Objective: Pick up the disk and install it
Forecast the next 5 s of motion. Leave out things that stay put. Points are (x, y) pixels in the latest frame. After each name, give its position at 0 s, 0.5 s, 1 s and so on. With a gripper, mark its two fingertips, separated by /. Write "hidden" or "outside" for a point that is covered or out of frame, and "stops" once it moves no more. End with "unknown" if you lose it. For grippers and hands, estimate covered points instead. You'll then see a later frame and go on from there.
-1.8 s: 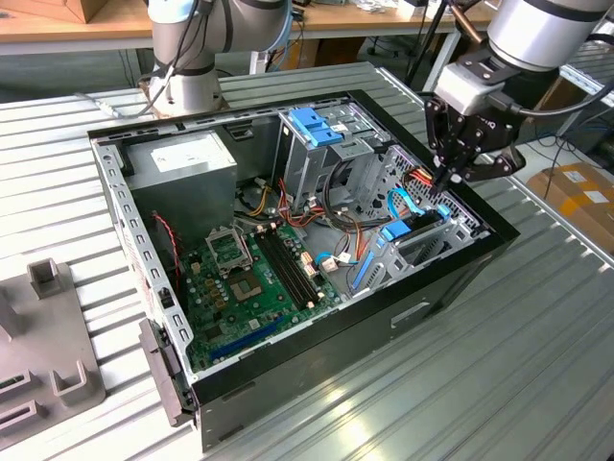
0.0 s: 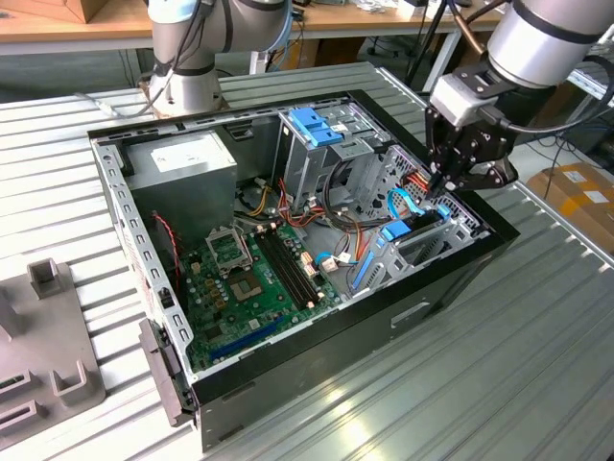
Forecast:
black power connector with colored wires: (426, 189) (425, 191) (425, 192) (424, 193) (423, 195) (423, 197) stops
gripper: (435, 187)/(439, 191) (436, 194)/(439, 198) (434, 194)/(438, 198) (435, 194)/(438, 198) (433, 195)/(437, 199) (433, 198)/(436, 202) (432, 200)/(435, 204) stops

